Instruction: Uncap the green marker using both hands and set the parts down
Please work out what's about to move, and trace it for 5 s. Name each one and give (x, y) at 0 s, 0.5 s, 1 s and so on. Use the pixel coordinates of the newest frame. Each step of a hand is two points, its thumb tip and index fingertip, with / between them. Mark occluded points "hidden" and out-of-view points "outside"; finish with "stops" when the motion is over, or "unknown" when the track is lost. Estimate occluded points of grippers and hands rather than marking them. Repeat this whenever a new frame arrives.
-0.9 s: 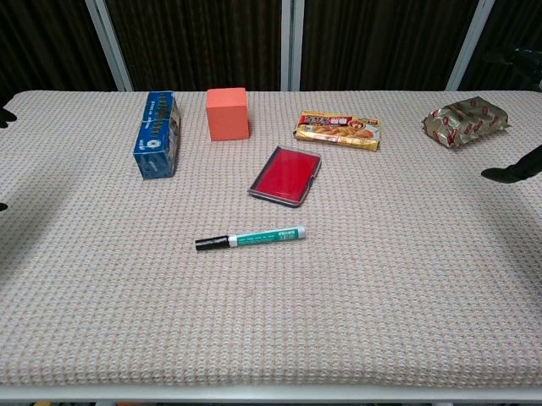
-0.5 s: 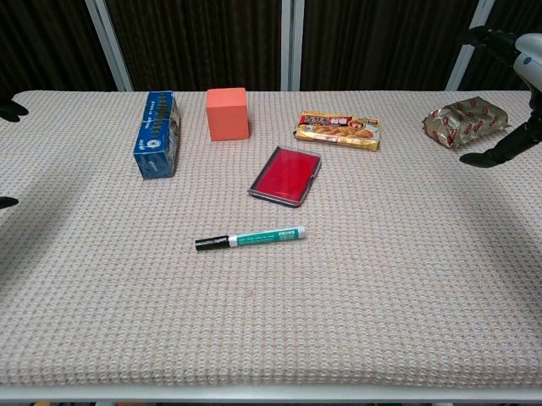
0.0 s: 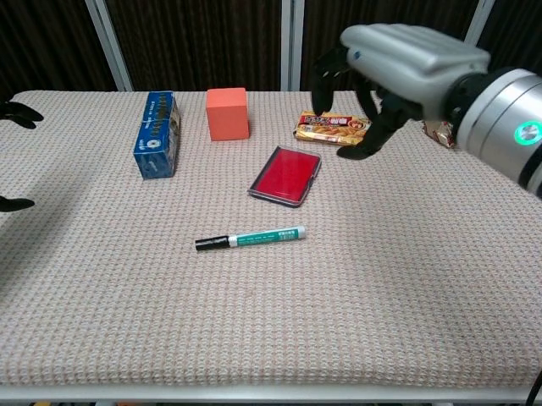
green marker: (262, 238) (262, 238) (262, 238) (262, 238) (262, 238) (262, 239) (267, 230) (290, 162) (296, 116) (281, 118) (268, 125)
black marker cap: (212, 244) (212, 244) (212, 244) (212, 244) (212, 244) (213, 249) (219, 244) (241, 165) (247, 113) (233, 115) (221, 123)
left robot hand: (33, 203)/(42, 118) (32, 211)/(41, 129) (29, 219)/(40, 136) (29, 222)/(41, 141) (29, 225)/(43, 147) (31, 228)/(44, 150) (34, 228)/(47, 151) (55, 192)/(61, 120) (136, 155)/(142, 96) (191, 130)/(179, 101) (210, 139)/(207, 110)
right robot hand: (338, 153)/(318, 113) (313, 218)/(296, 197) (298, 238)/(278, 215) (286, 238)/(268, 220) (285, 244)/(268, 226) (283, 244)/(268, 229) (288, 233)/(274, 220) (313, 172)/(299, 154) (317, 129)/(307, 109) (302, 129)/(292, 110) (288, 136)/(278, 117)

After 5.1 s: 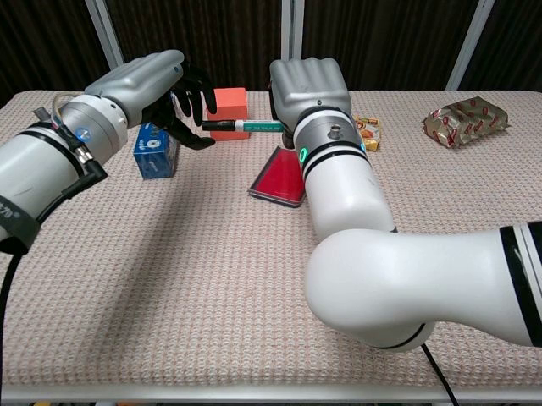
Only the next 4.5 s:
green marker: (266, 126) (260, 129) (258, 133) (257, 134) (258, 133) (283, 125) (328, 164) (337, 222) stops
black marker cap: (218, 125) (213, 132) (212, 135) (210, 139) (212, 134) (188, 134) (161, 179) (166, 228) (167, 222) (167, 222)
left robot hand: (213, 141)/(213, 112) (209, 151)/(207, 124) (210, 146)/(207, 127) (209, 147)/(205, 132) (210, 141)/(205, 126) (187, 142)/(180, 128) (160, 187)/(152, 173) (159, 239)/(153, 214) (83, 205)/(82, 157) (1, 201)/(0, 131)
right robot hand: (285, 138)/(275, 118) (281, 140)/(271, 122) (279, 144)/(268, 125) (277, 145)/(268, 127) (279, 144)/(268, 125) (305, 137)/(295, 118) (348, 175)/(340, 156) (359, 230)/(348, 206) (419, 207)/(409, 127) (496, 193)/(498, 74)

